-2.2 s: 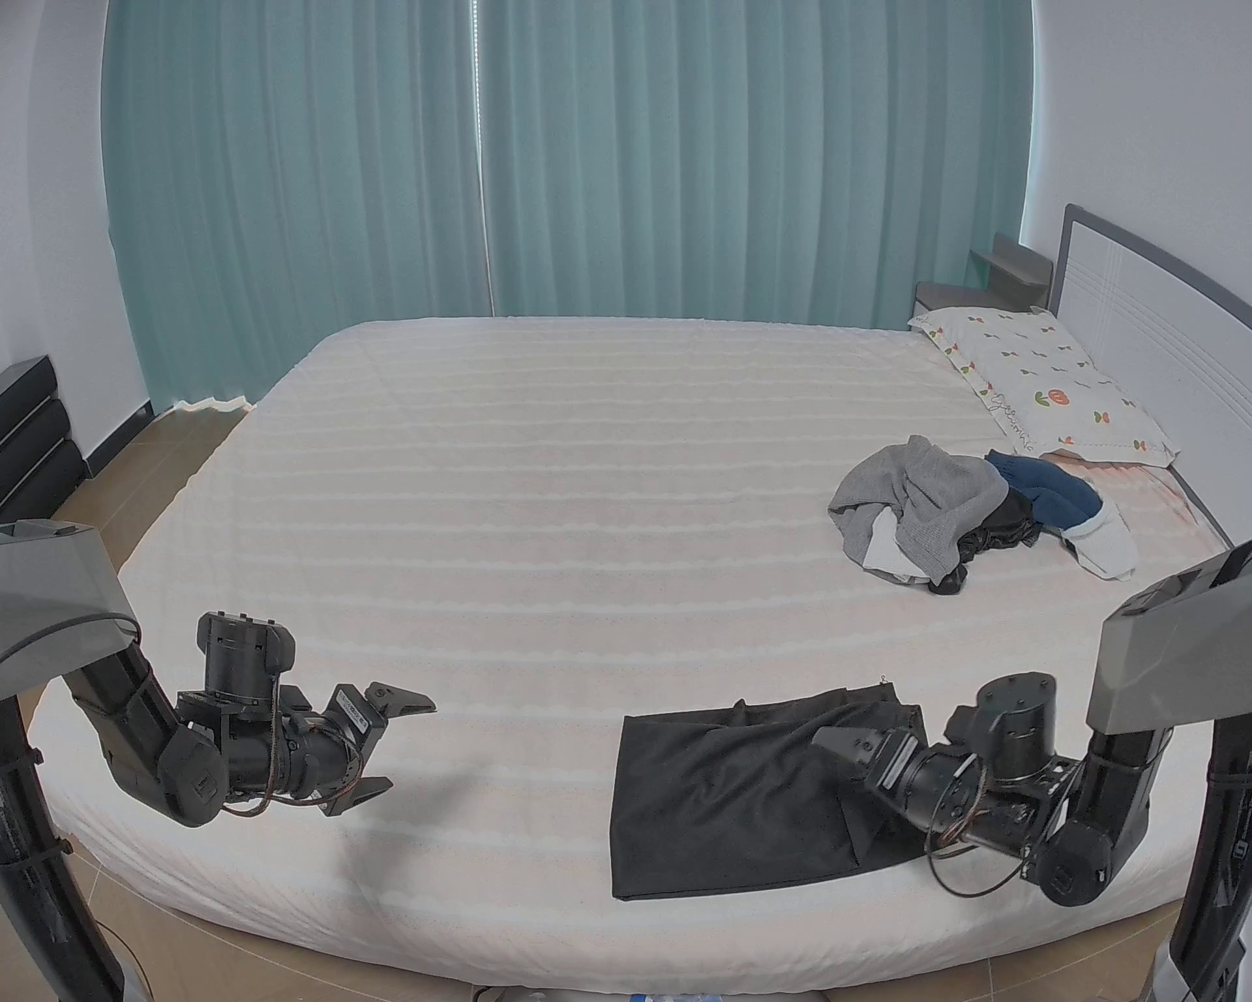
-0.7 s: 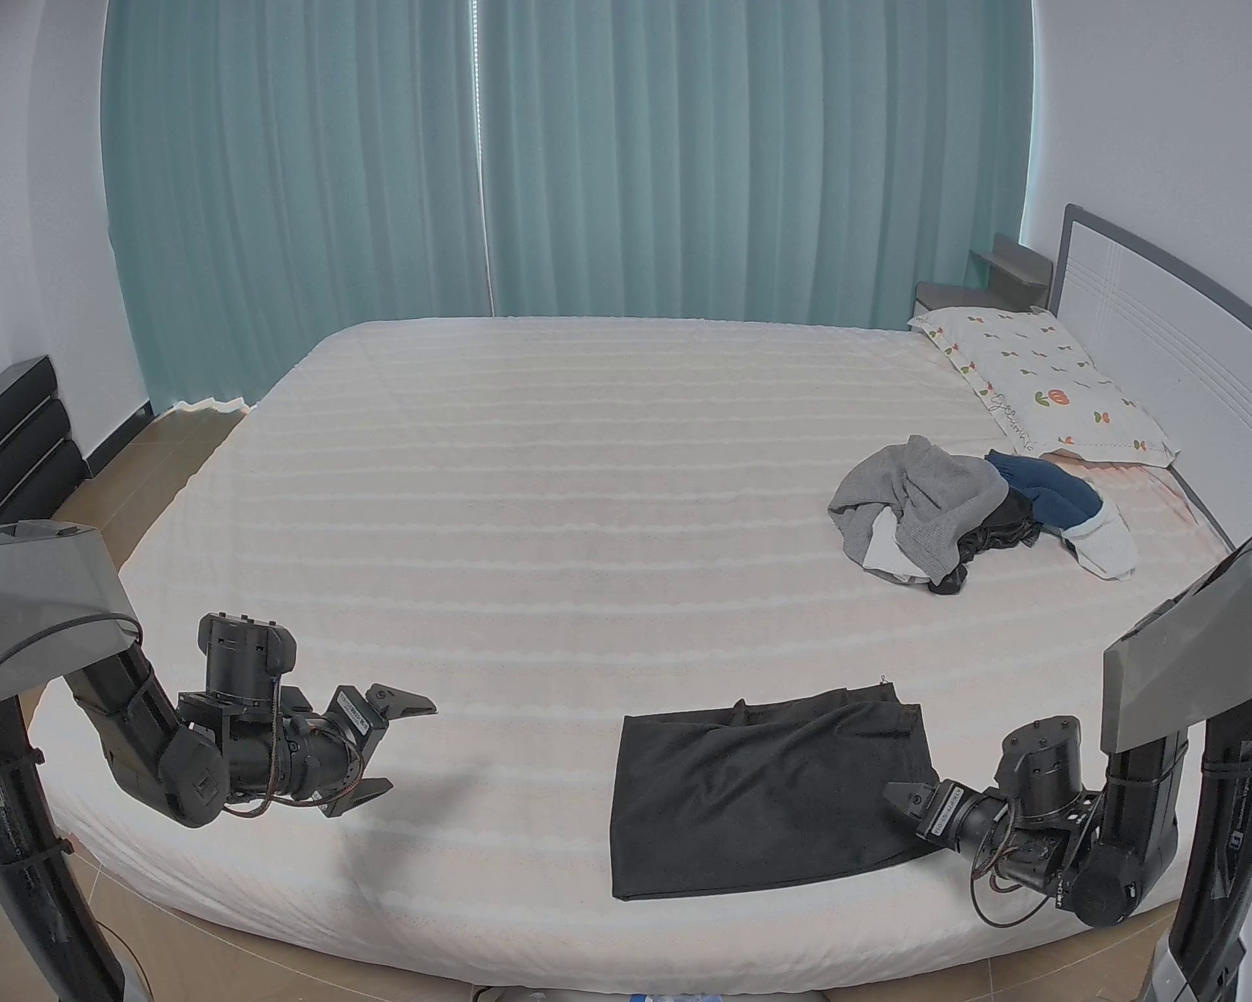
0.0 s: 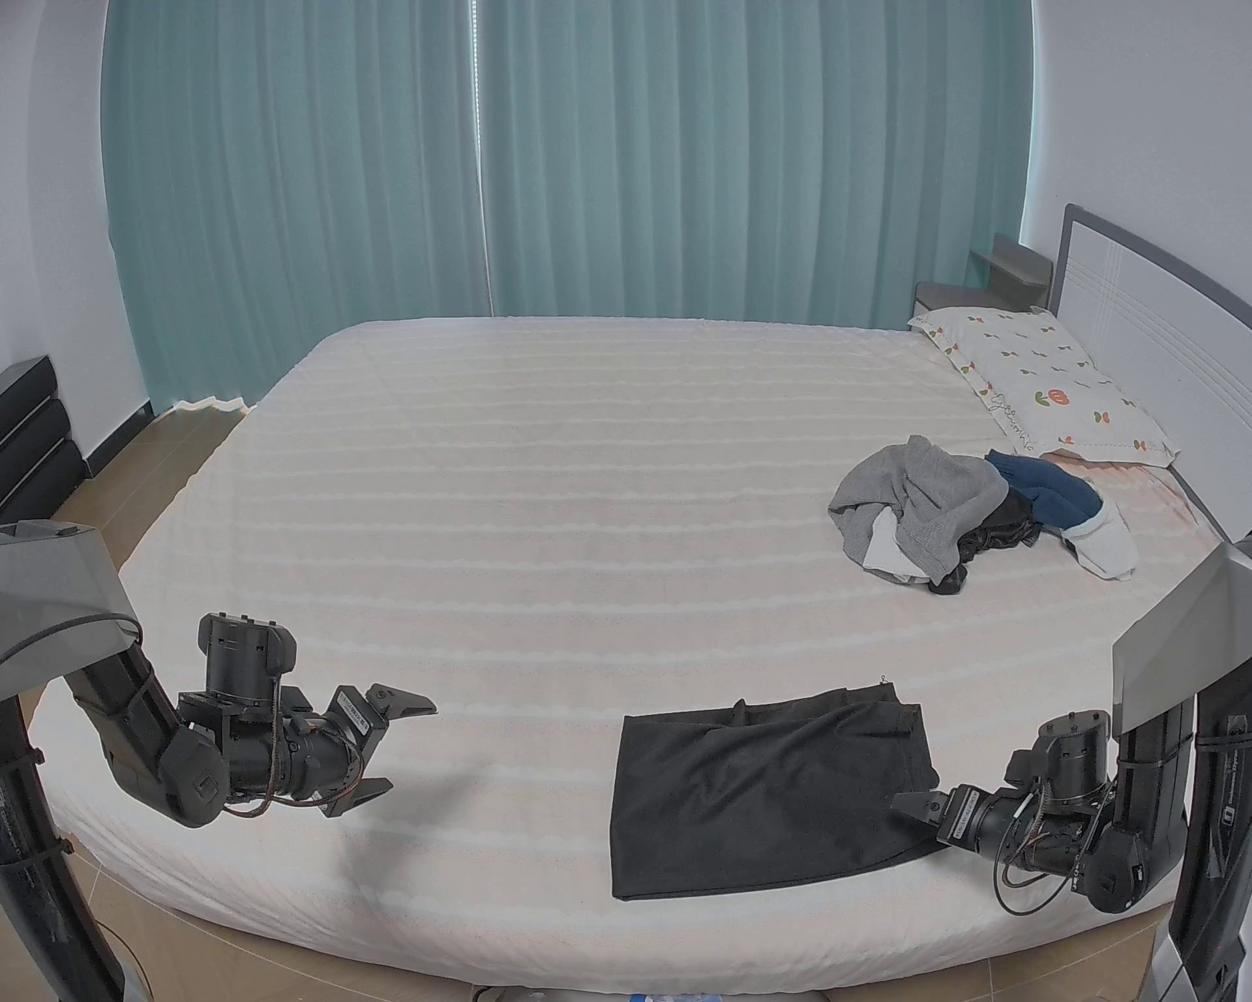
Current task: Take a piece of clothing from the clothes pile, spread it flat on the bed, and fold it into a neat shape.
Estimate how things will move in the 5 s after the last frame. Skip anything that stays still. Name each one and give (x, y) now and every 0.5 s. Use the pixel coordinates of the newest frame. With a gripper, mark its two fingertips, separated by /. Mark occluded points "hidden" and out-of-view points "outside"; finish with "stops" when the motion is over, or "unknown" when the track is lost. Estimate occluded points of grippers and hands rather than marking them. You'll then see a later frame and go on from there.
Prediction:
black folded trousers: (769, 795) (769, 795) (773, 795) (777, 795) (777, 795) (777, 795) (777, 795) (777, 794) (781, 793) (782, 788) (778, 764)
robot's right gripper: (899, 791)/(958, 816) (902, 800)/(945, 816) (942, 819)/(946, 820) (935, 823)/(957, 829) (923, 734)/(983, 760) (884, 672)/(928, 716) (889, 652)/(926, 704) (893, 677)/(906, 694) (923, 676)/(926, 678) (921, 673)/(931, 687) (908, 695)/(951, 738)

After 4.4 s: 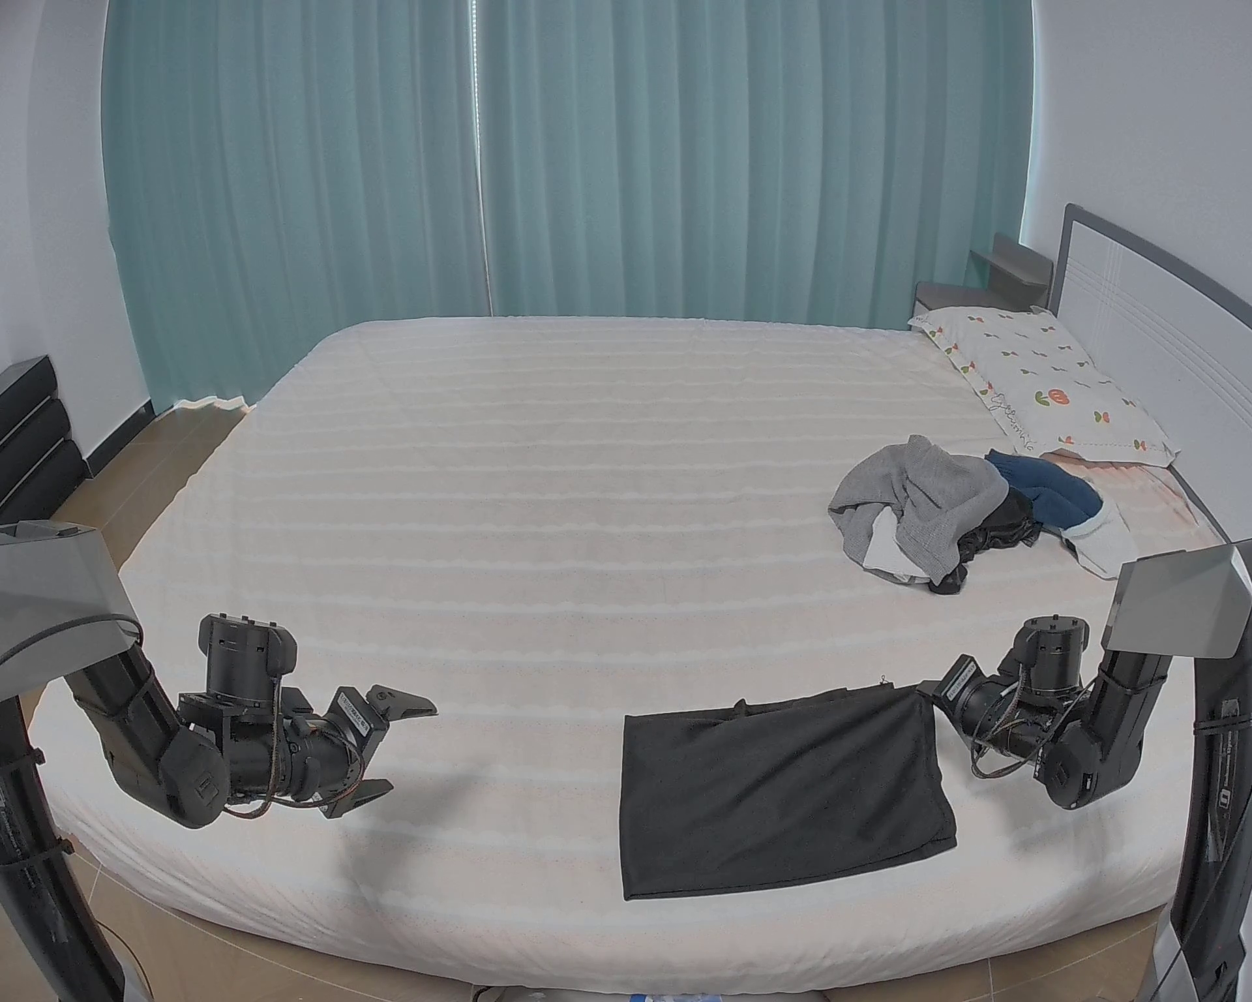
black folded trousers: (782, 793) (778, 769) (774, 745) (773, 735) (773, 734) (774, 733) (777, 732) (777, 742) (779, 760) stops
robot's right gripper: (925, 678)/(927, 682) (909, 677)/(950, 726) (906, 724)/(953, 759) (891, 722)/(938, 755) (925, 764)/(927, 765) (943, 768)/(946, 769) (945, 771)/(951, 773) (926, 702)/(970, 740) (902, 648)/(937, 697) (911, 670)/(914, 674) (920, 669)/(922, 672)

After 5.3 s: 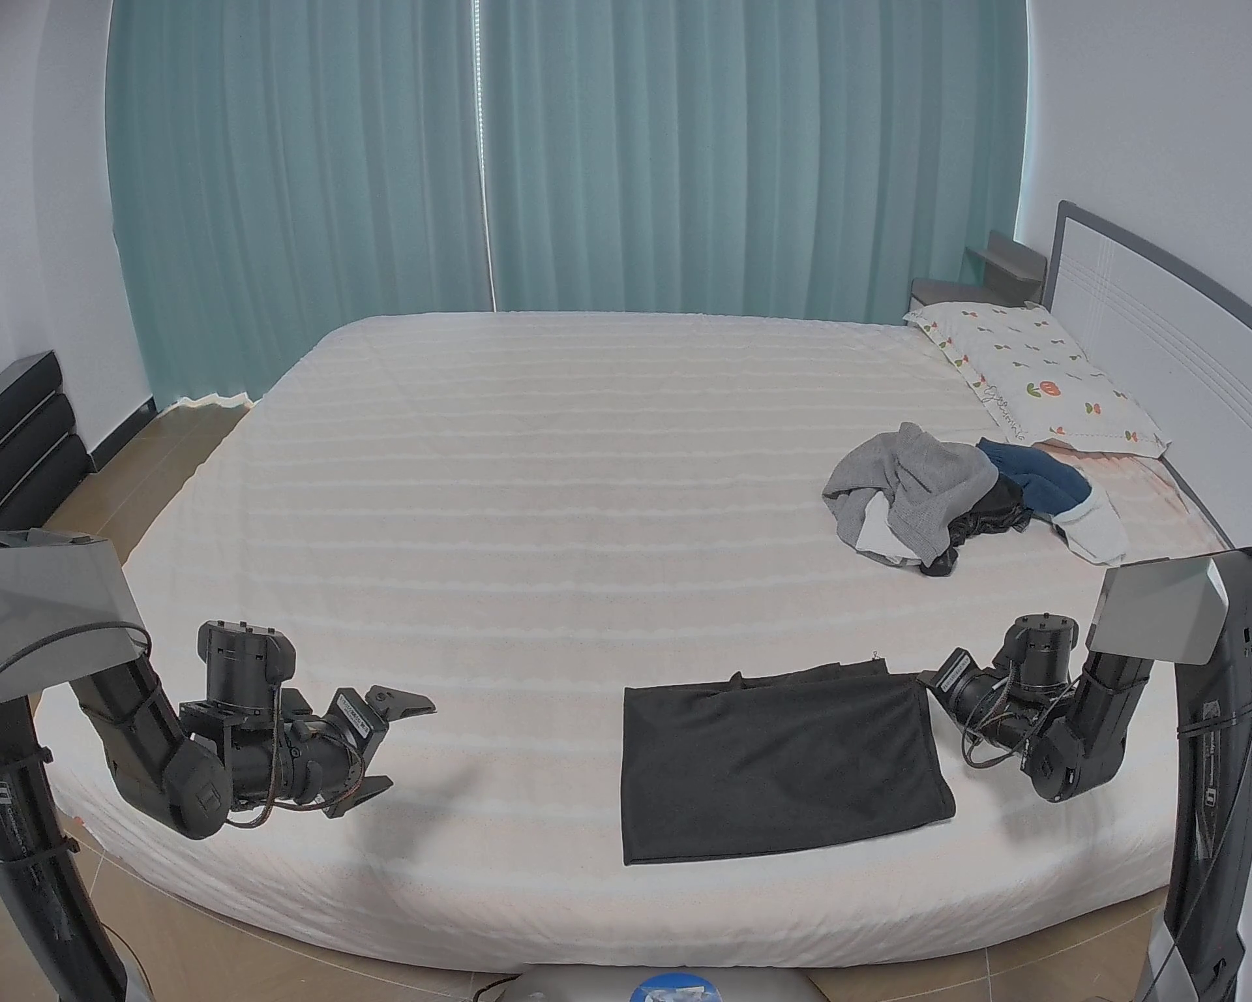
black folded trousers: (782, 763) (782, 763) (781, 757) (780, 751) (768, 743) (743, 732) (678, 735) (604, 741) (589, 743) stops
robot's left gripper: (390, 782)/(431, 709) (390, 781)/(431, 709) (390, 781)/(431, 708) (390, 780)/(431, 707) (392, 770)/(430, 696) (397, 760)/(435, 684) (403, 761)/(443, 687) (415, 743)/(467, 686) (425, 765)/(494, 734) (422, 753)/(488, 722) (419, 749)/(485, 719)
robot's right gripper: (925, 669)/(927, 671) (927, 669)/(929, 671) (911, 644)/(944, 694) (921, 638)/(950, 697) (919, 639)/(948, 699) stops

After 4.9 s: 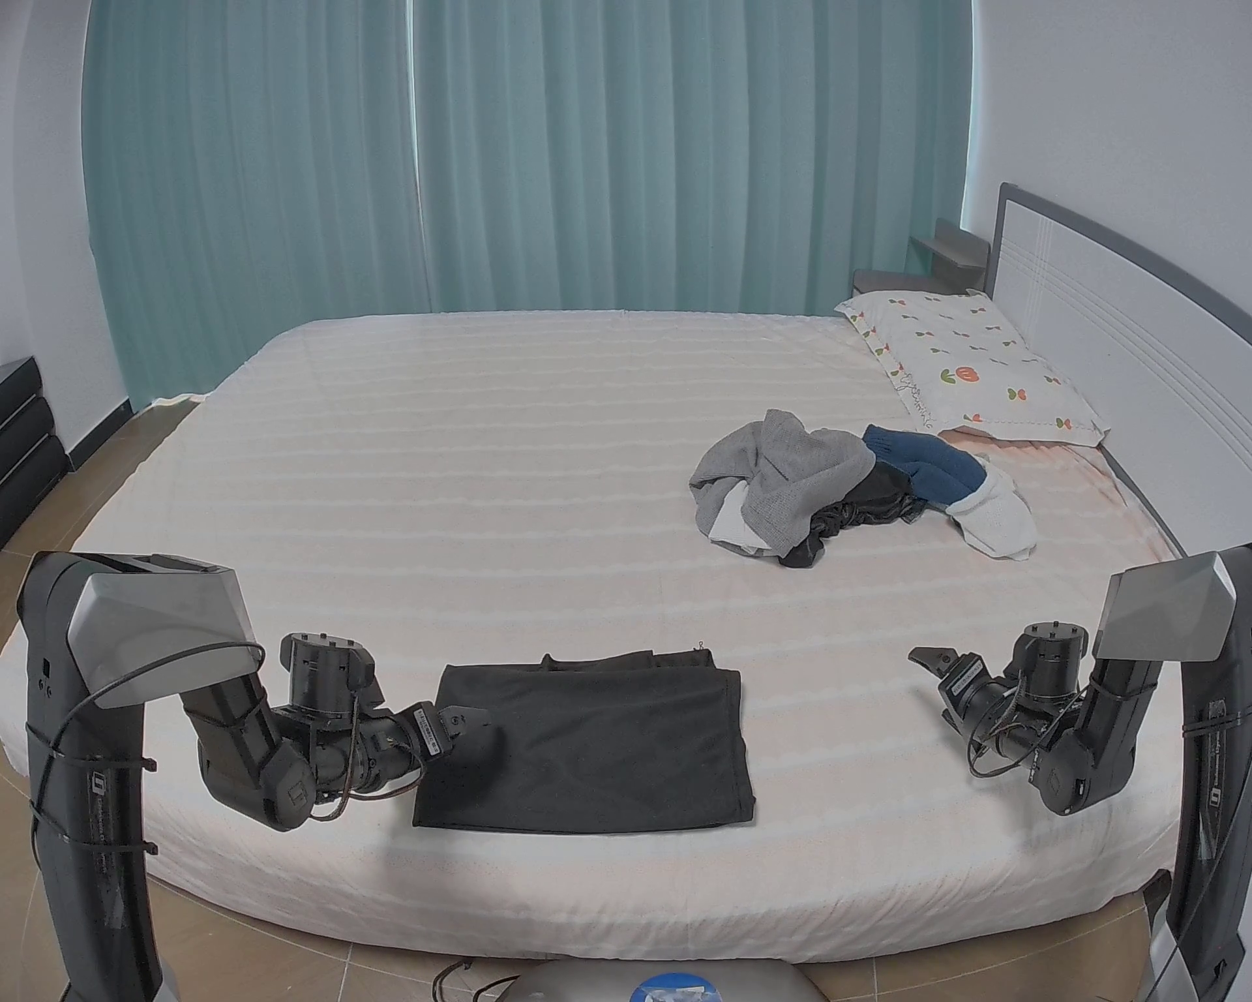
robot's left gripper: (419, 749)/(483, 718) (416, 754)/(484, 729) (446, 741)/(452, 739) stops
robot's right gripper: (916, 647)/(947, 705) (915, 650)/(946, 707) (914, 651)/(945, 706) (914, 652)/(946, 707) (914, 653)/(946, 709) (914, 655)/(946, 711) (899, 668)/(933, 722) (899, 669)/(933, 723) (892, 672)/(927, 725) stops

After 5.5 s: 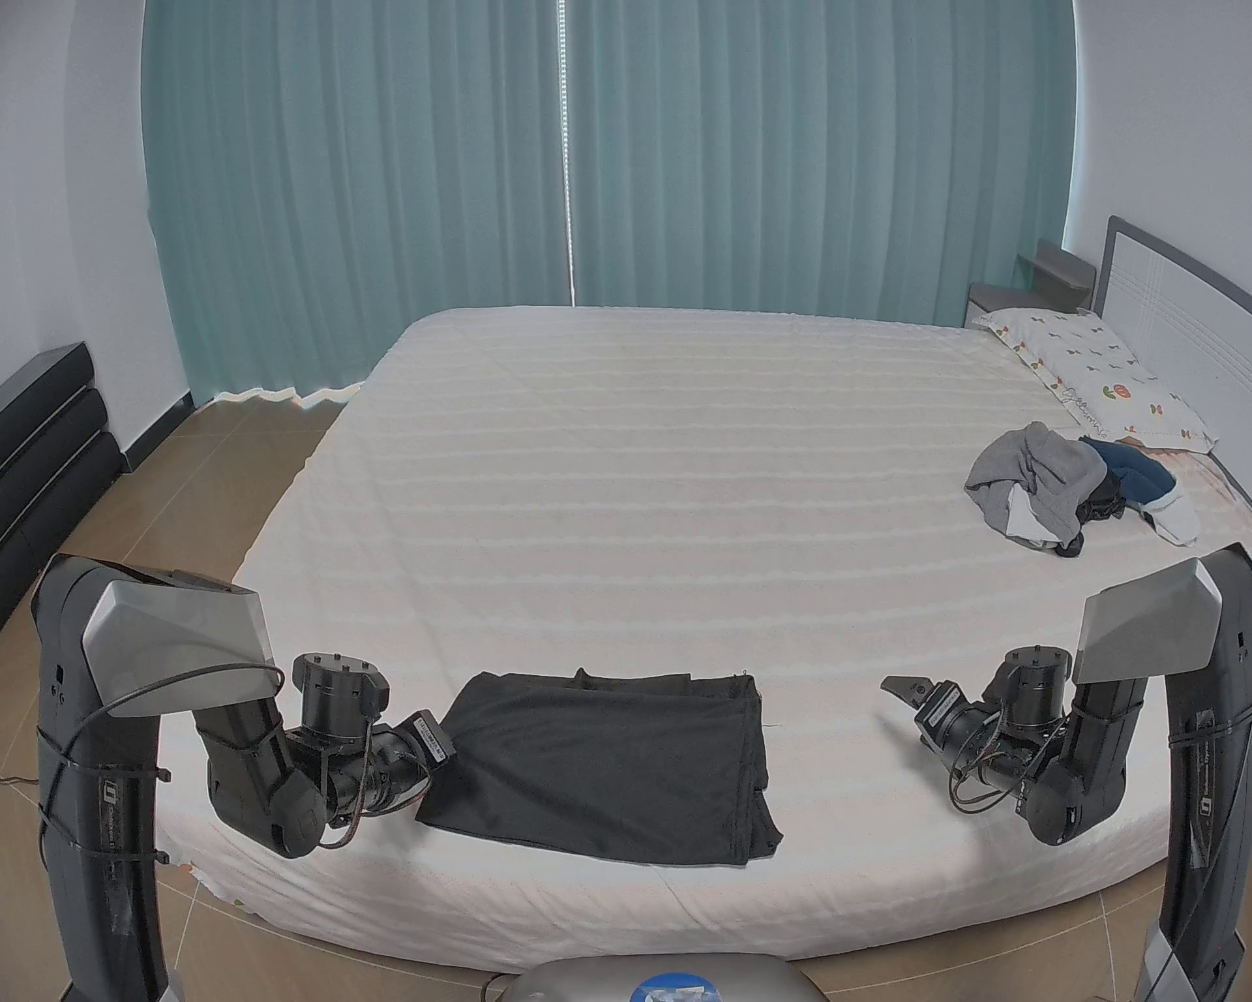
robot's left gripper: (443, 745)/(446, 742) (413, 763)/(476, 720) (394, 747)/(455, 701) (347, 696)/(418, 655) (237, 623)/(319, 585) (102, 632)/(180, 601) (10, 702)/(85, 702) outside/(23, 764) outside/(40, 785) (15, 800)/(99, 836) (38, 819)/(121, 859)
robot's right gripper: (890, 675)/(926, 728) (890, 675)/(926, 728) (886, 679)/(924, 730) (885, 677)/(939, 714) (991, 607)/(1054, 636) (1107, 624)/(1169, 629) (1139, 809)/(1208, 763) (1208, 835)/outside (1224, 808)/outside (1189, 830)/outside (1170, 850)/(1239, 803)

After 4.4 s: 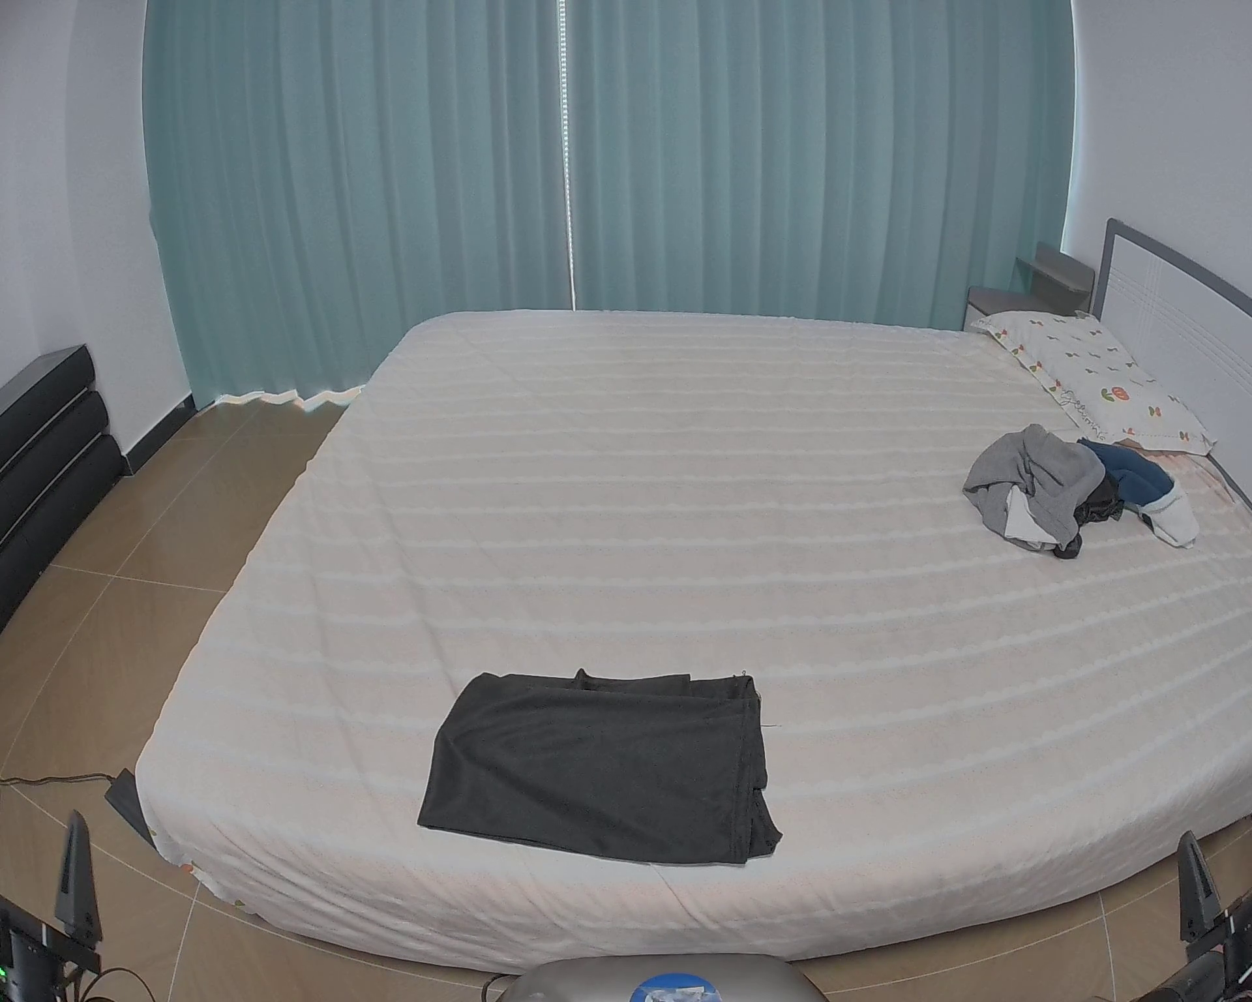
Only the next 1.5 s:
robot's left gripper: outside/(77, 814) (35, 817)/(121, 859) (37, 823)/(116, 855) (64, 834)/(153, 887)
robot's right gripper: (1195, 824)/outside (1169, 849)/(1242, 798) stops

